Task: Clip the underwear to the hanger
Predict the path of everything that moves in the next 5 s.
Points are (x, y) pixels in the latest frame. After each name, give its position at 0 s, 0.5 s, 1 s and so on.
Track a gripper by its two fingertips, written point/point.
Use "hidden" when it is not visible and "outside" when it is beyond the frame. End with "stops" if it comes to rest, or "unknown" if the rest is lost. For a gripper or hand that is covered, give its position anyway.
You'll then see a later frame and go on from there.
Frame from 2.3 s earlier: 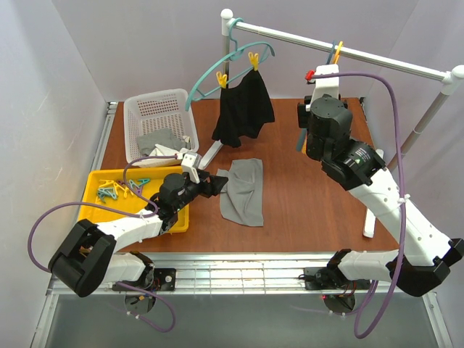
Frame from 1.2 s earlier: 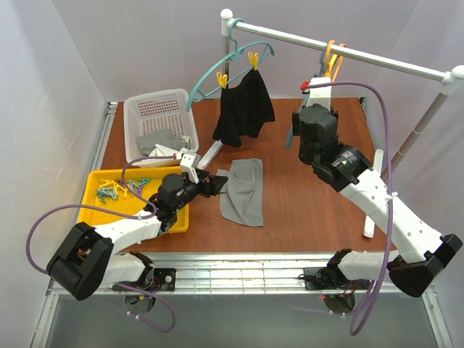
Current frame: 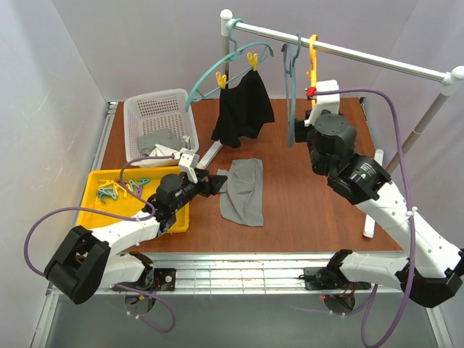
orange hanger: (312, 84) (278, 85) (283, 91) (310, 119) (297, 164) (288, 169) (280, 175) (273, 179) (268, 184) (259, 189) (259, 189)
blue hanger: (291, 87) (261, 83) (265, 80) (267, 80) (262, 81) stops
left gripper: (227, 177)/(220, 188) (227, 177)/(220, 188) (227, 177)/(220, 188) (225, 176)/(219, 188) (217, 175)/(212, 188) (206, 174)/(204, 187) (196, 173)/(195, 187) (188, 172)/(189, 186) (190, 172)/(190, 186) (189, 173)/(189, 187) (185, 173)/(186, 186)
right gripper: (305, 121)/(312, 121) (276, 118)/(283, 117) (289, 129)/(295, 128) (306, 153)/(312, 153) (295, 188)/(301, 187) (289, 193)/(294, 192) (282, 198)/(288, 197) (277, 203)/(282, 201) (275, 206)/(280, 204) (272, 207)/(278, 205) (270, 202)/(278, 199)

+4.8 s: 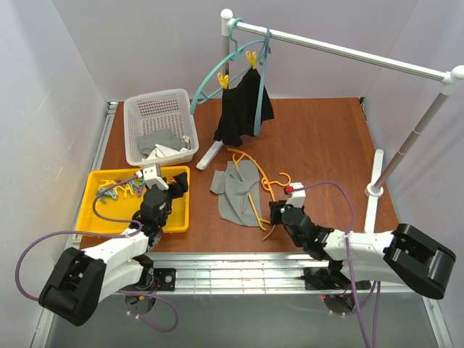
left gripper: (186, 173)/(187, 186) (184, 172)/(183, 185) (181, 172)/(180, 184) (179, 172)/(176, 183) (176, 172)/(173, 182) (173, 172)/(169, 181) (171, 172)/(166, 180) (168, 172)/(162, 179) (166, 172)/(159, 177) stops
right gripper: (270, 204)/(278, 202) (268, 198)/(277, 194) (266, 191)/(276, 187) (264, 184)/(275, 179) (262, 177)/(274, 171) (259, 170)/(273, 163) (257, 163)/(272, 155) (255, 156)/(271, 147) (253, 149)/(270, 139) (251, 142)/(268, 131) (250, 141)/(268, 130)

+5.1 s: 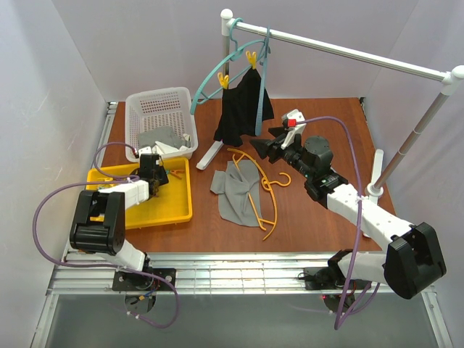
left gripper: (164, 174)/(156, 178) (169, 170)/(160, 173) (172, 171)/(163, 174) (174, 172)/(166, 175) (177, 174)/(168, 177) (179, 175)/(171, 178) (182, 176)/(174, 180) (185, 177)/(176, 181) (187, 179)/(179, 183) (190, 180)/(182, 184) (192, 181)/(184, 186)
right gripper: (250, 141)/(268, 130) (250, 141)/(268, 130) (250, 143)/(268, 133) (251, 146)/(267, 136) (251, 149)/(267, 139) (251, 152)/(267, 142) (251, 155)/(266, 145) (252, 158)/(266, 148) (252, 161)/(266, 151) (252, 163)/(265, 154) (252, 166)/(265, 157)

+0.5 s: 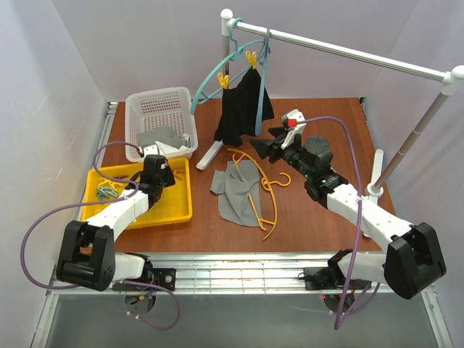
left gripper: (169, 170)/(160, 173) (172, 171)/(163, 174) (174, 172)/(166, 175) (177, 174)/(168, 177) (179, 175)/(171, 178) (182, 176)/(174, 180) (185, 177)/(176, 181) (187, 179)/(179, 183) (190, 180)/(182, 184) (192, 181)/(184, 186) (195, 183)/(187, 187)
right gripper: (250, 141)/(268, 130) (250, 143)/(268, 133) (251, 146)/(267, 136) (251, 149)/(267, 139) (251, 152)/(267, 142) (251, 155)/(266, 145) (252, 158)/(266, 148) (252, 161)/(266, 151) (252, 163)/(265, 154) (252, 166)/(265, 157) (253, 169)/(264, 160)

